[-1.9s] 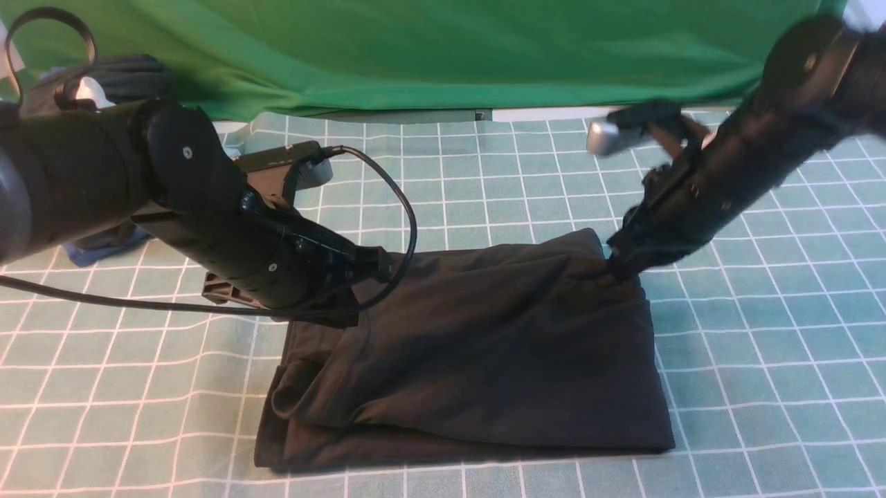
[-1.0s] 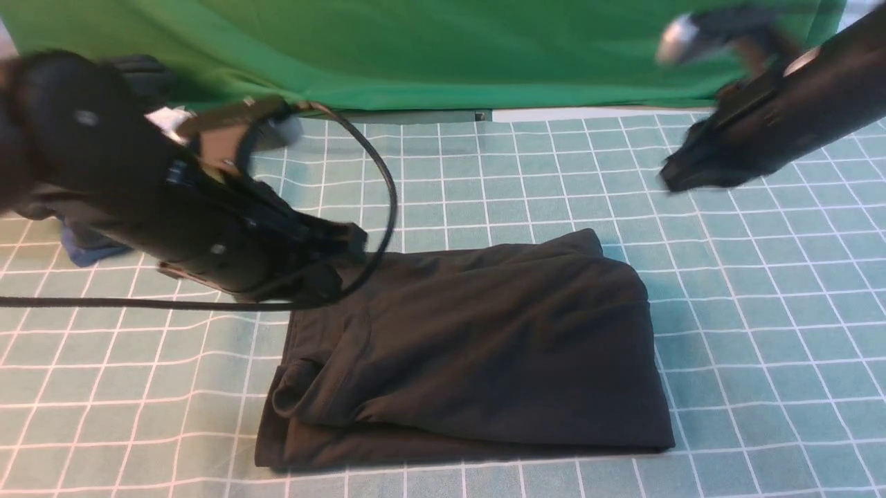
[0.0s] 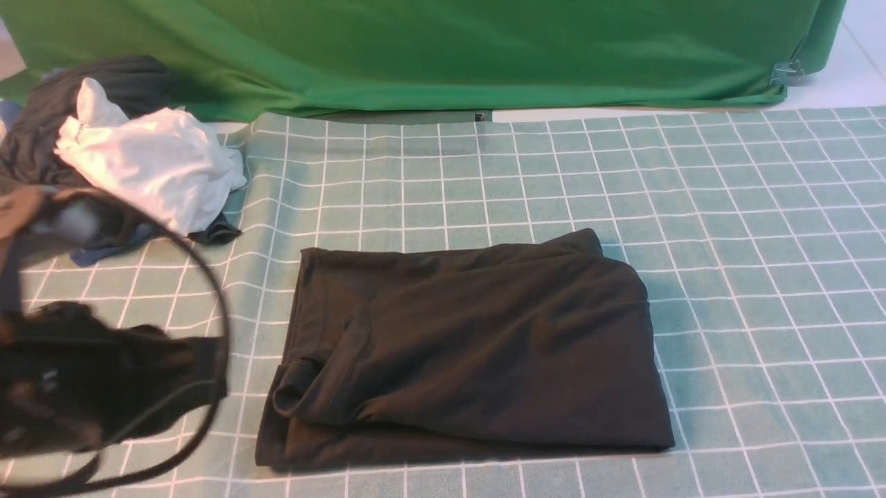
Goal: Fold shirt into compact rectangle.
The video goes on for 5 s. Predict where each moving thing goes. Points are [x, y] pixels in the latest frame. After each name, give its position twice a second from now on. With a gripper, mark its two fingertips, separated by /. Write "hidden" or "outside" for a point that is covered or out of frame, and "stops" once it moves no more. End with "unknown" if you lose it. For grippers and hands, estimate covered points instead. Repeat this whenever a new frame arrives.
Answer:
robot's left gripper: [209, 383]/[210, 383] [311, 335]/[328, 334] [324, 362]/[374, 360] [353, 366]/[357, 366] [319, 384]/[321, 384] [302, 419]/[324, 417] [283, 327]/[333, 324] [376, 349]/[376, 349] [339, 348]/[339, 348] [221, 235]/[221, 235] [98, 358]/[100, 358]

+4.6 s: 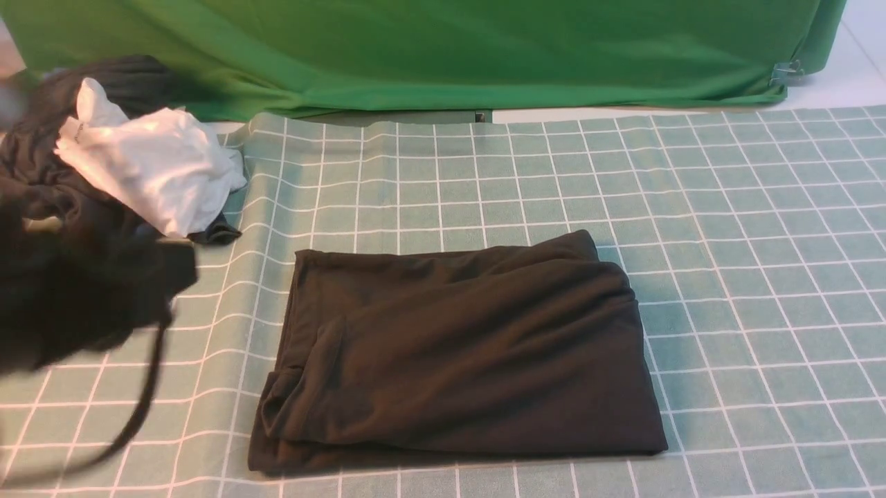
robot's left gripper: [182, 264]/[183, 264] [93, 358]/[95, 359] [92, 358]/[93, 358] [84, 353]/[86, 353] [6, 366]/[8, 366] [54, 421]/[56, 421] stops

